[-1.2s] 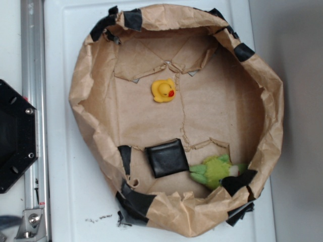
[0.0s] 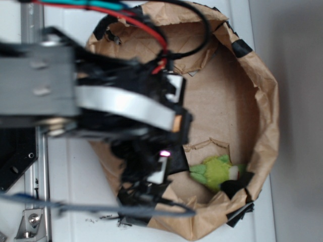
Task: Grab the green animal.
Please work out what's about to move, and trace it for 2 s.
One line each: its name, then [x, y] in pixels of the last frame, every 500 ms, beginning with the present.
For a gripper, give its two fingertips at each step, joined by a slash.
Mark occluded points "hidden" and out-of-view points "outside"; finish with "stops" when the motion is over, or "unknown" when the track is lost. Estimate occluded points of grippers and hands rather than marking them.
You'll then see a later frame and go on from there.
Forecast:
robot's right gripper: [175, 104]/[163, 162] [205, 114]/[189, 159] [225, 162]/[204, 206] [226, 173]/[212, 204] [198, 146]/[189, 174]

